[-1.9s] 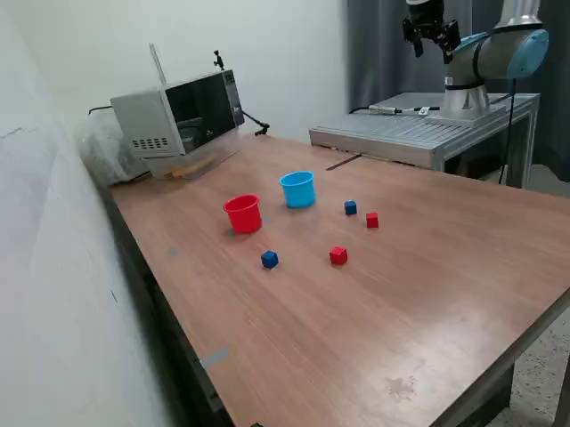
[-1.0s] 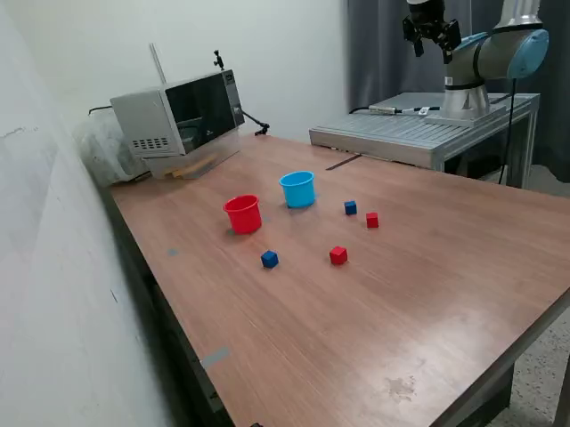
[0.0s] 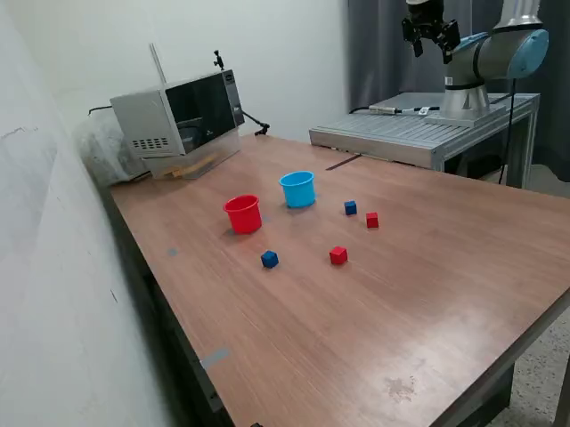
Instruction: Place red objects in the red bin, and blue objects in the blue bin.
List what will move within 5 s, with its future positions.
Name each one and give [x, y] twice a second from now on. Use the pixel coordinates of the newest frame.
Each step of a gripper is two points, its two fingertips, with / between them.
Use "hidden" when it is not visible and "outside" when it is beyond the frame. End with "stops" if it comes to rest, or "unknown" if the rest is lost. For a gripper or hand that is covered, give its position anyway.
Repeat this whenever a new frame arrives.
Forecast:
blue cube: [351, 207] [351, 207] [351, 207] [351, 207] [351, 207] [351, 207] [351, 207] [347, 204] [342, 199] [321, 180] [293, 157]
gripper: [421, 56]/[448, 62] [416, 57]/[442, 63] [390, 63]/[413, 67] [370, 104]/[391, 107] [348, 153]/[363, 161] [345, 188]/[357, 200] [348, 198]/[360, 211] [345, 199]/[356, 213] [354, 210]/[354, 210] [322, 182]/[322, 182] [295, 161]/[295, 161]

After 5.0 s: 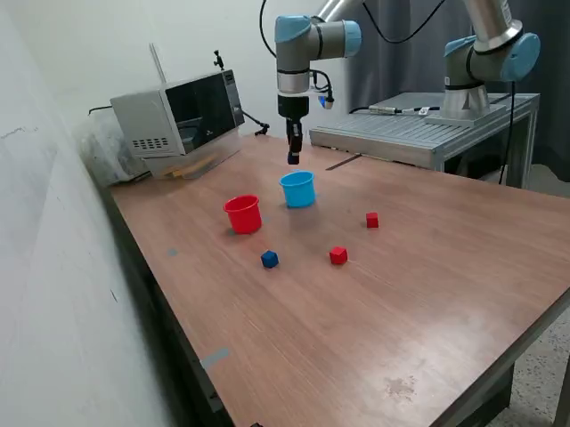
blue cube: [270, 259] [270, 259] [270, 259] [270, 259] [270, 259] [270, 259] [270, 259] [270, 259] [277, 239] [291, 204] [300, 165]
gripper: [295, 161]/[295, 161] [299, 166]/[299, 166] [291, 150]/[297, 165] [278, 139]/[296, 151] [259, 189]/[287, 199] [259, 240]/[287, 252] [258, 251]/[285, 264] [264, 257]/[275, 262] [266, 253]/[266, 253] [291, 205]/[291, 205] [300, 164]/[300, 164]

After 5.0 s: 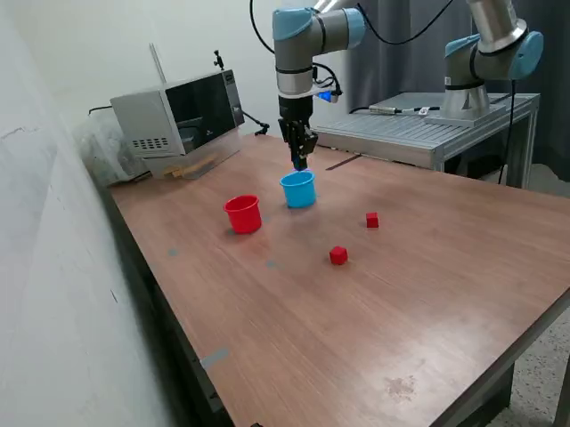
blue cube: [300, 165] [290, 157] hidden hidden hidden hidden hidden hidden hidden hidden hidden
red cube: [372, 220] [372, 220] [372, 220] [372, 220] [372, 220] [372, 220] [372, 220] [372, 220] [372, 220] [373, 220] [348, 204]
gripper: [300, 164]/[300, 164] [290, 158]/[290, 158] [292, 161]/[292, 161] [301, 145]/[319, 159] [348, 145]/[381, 152] [363, 181]/[402, 177] [349, 200]/[387, 194] [355, 211]/[393, 205] [355, 218]/[393, 212] [376, 222]/[376, 222] [355, 209]/[355, 209]

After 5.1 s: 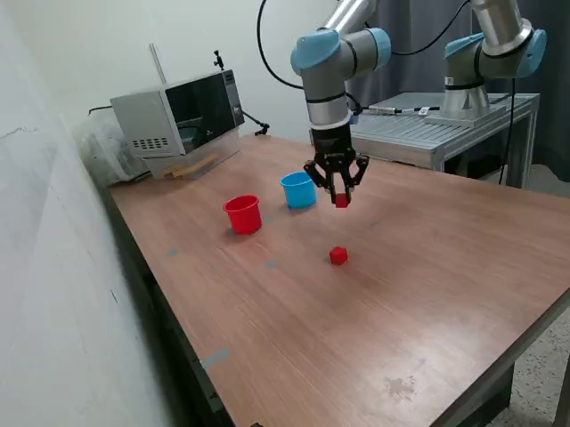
red cube: [341, 200] [284, 175] [249, 168] [236, 179] hidden hidden hidden hidden hidden hidden hidden
gripper: [343, 202]/[343, 202] [283, 175]/[283, 175] [246, 166]/[246, 166] [236, 181]/[236, 181] [240, 191]/[240, 191] [239, 163]/[262, 175] [296, 168]/[326, 178] [326, 192]/[359, 202] [330, 235]/[363, 246] [325, 240]/[356, 252] [326, 243]/[357, 255]

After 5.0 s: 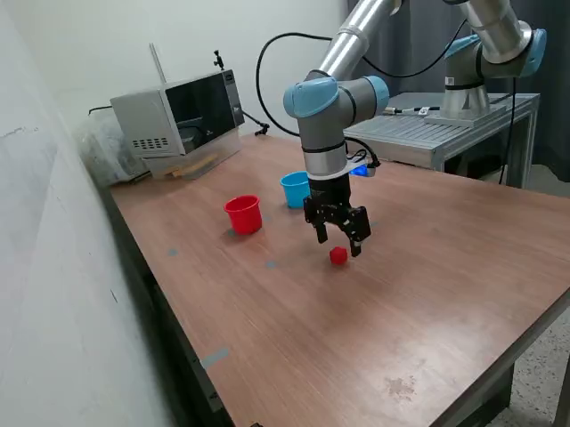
red cube: [338, 255] [337, 255] [319, 242] [256, 191] [233, 178] [236, 186] hidden hidden hidden hidden hidden
gripper: [326, 243]/[357, 255] [341, 254]/[341, 254] [319, 239]/[319, 239] [255, 190]/[255, 190] [234, 178]/[234, 178] [238, 191]/[238, 191] [232, 179]/[243, 194] [278, 131]/[297, 142] [344, 93]/[368, 101] [388, 78]/[416, 85] [416, 63]/[445, 68]

